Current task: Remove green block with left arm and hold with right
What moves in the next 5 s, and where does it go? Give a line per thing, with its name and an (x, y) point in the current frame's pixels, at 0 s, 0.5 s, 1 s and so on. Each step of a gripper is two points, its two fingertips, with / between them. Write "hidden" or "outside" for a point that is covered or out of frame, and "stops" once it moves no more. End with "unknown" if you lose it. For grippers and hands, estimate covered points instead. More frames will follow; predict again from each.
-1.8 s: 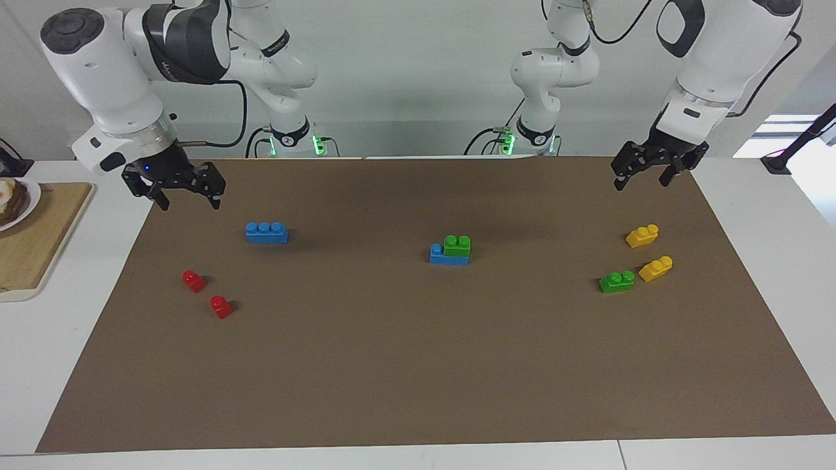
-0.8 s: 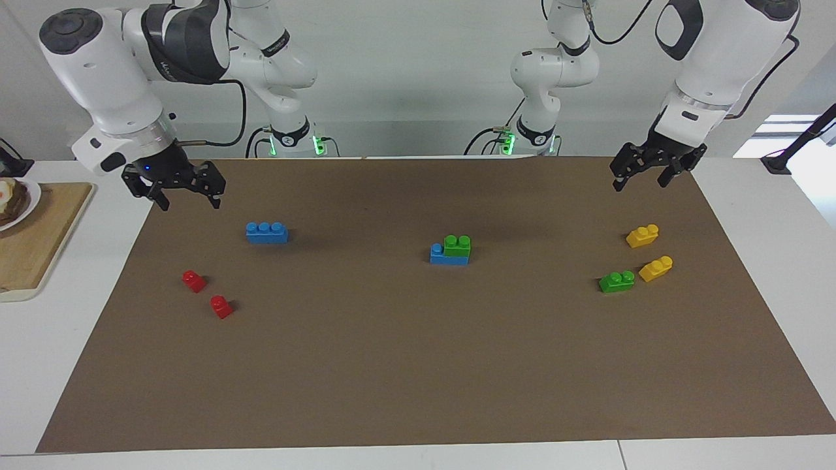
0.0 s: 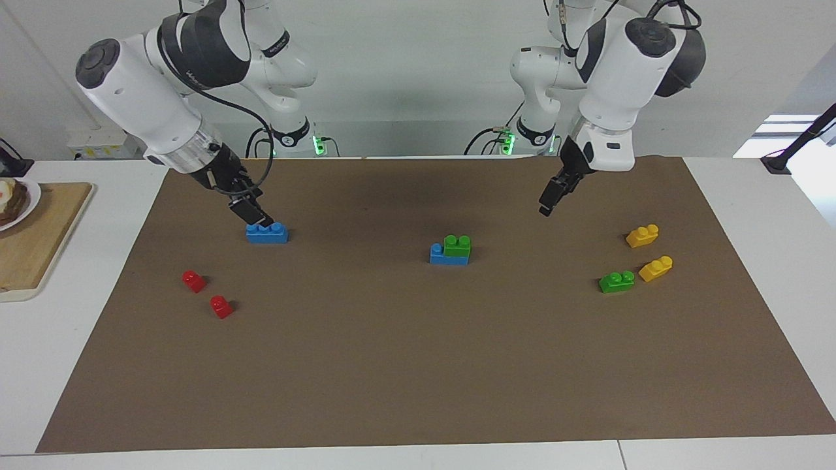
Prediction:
robot's left gripper: (547, 213)/(568, 191) (495, 232)/(498, 201) (471, 240)/(466, 210) (478, 249)/(469, 220) (472, 255)/(464, 225) (468, 261)/(461, 231) (465, 262)/(457, 233) (464, 262)/(456, 233) (464, 262)/(456, 233) (463, 260)/(457, 237) (461, 257)/(458, 242)
robot's right gripper: (259, 196)/(269, 223) (315, 210)/(321, 240) (350, 218)/(352, 247) (380, 226)/(382, 255) (411, 231)/(413, 258) (426, 235)/(427, 261) (430, 238)/(432, 264) (433, 239)/(435, 265) (435, 240)/(437, 265) (435, 242)/(436, 267) (439, 249)/(440, 261)

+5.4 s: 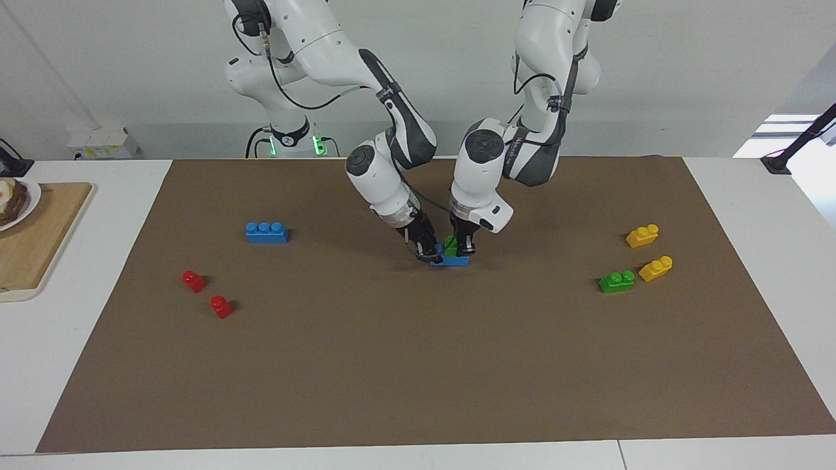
green block: (457, 247) (458, 245) (474, 233) (520, 216) (570, 218) (606, 223) (604, 238) (599, 240) stops
long blue block: (449, 256) (449, 257) (449, 259) (412, 259) (326, 261) (279, 264) (276, 268) stops
robot's left gripper: (460, 255)/(458, 244) (459, 256)/(457, 244) (469, 246)/(469, 234) (520, 225)/(524, 214) (567, 227)/(576, 218) (604, 232)/(615, 228) (597, 240)/(609, 238) (585, 243)/(604, 240) (589, 239)/(620, 235) (620, 212)/(656, 208) (624, 181)/(665, 179)
robot's right gripper: (439, 252)/(440, 262) (438, 254)/(438, 264) (438, 255)/(438, 265) (409, 255)/(411, 266) (300, 263)/(301, 275) (265, 261)/(265, 272) (266, 266)/(266, 277) (266, 269)/(265, 280) (263, 256)/(261, 281) (251, 222)/(245, 253) (232, 195)/(241, 220)

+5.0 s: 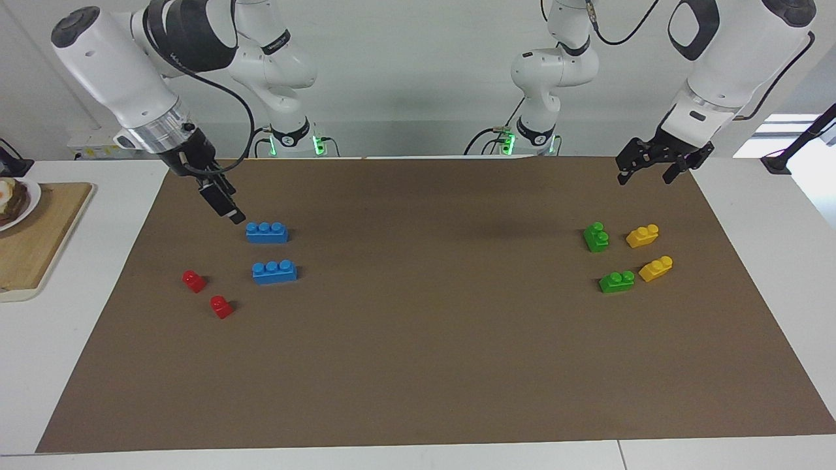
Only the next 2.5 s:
robot's left gripper: (623, 181)/(665, 179) (604, 182)/(648, 183) (628, 186)/(671, 184) (624, 181)/(668, 179) (637, 173)/(681, 171) (633, 173)/(677, 172)
robot's right gripper: (231, 194)/(241, 219) (195, 178)/(232, 186) (185, 180)/(229, 183) (185, 179)/(229, 182) (178, 173)/(224, 172) (182, 172)/(228, 171)

